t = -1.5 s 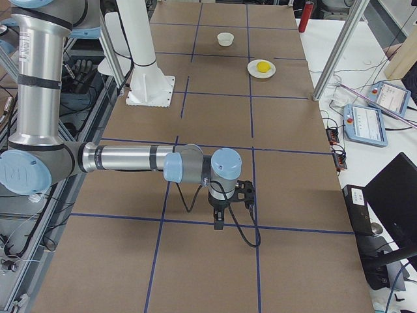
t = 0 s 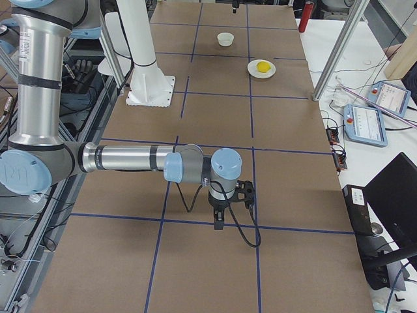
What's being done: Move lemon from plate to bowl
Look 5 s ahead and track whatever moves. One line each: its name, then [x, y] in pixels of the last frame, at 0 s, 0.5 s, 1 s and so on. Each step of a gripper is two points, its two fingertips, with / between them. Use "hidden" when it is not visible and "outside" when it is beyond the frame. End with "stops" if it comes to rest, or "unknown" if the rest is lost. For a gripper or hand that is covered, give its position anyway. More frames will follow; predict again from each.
yellow lemon: [263, 67] [263, 67] [263, 67] [263, 67] [263, 67] [259, 62] [250, 50] [242, 39] [236, 38] [229, 38] [225, 37]
right gripper: [235, 13]/[235, 9] [235, 28]/[235, 23] [246, 46]/[246, 41] [258, 64]/[258, 59] [262, 68]/[262, 63] [259, 65]/[259, 61] [249, 54]/[249, 50] [239, 43]/[239, 38] [234, 41]/[234, 37] [228, 39]/[228, 35] [225, 36]/[225, 32]

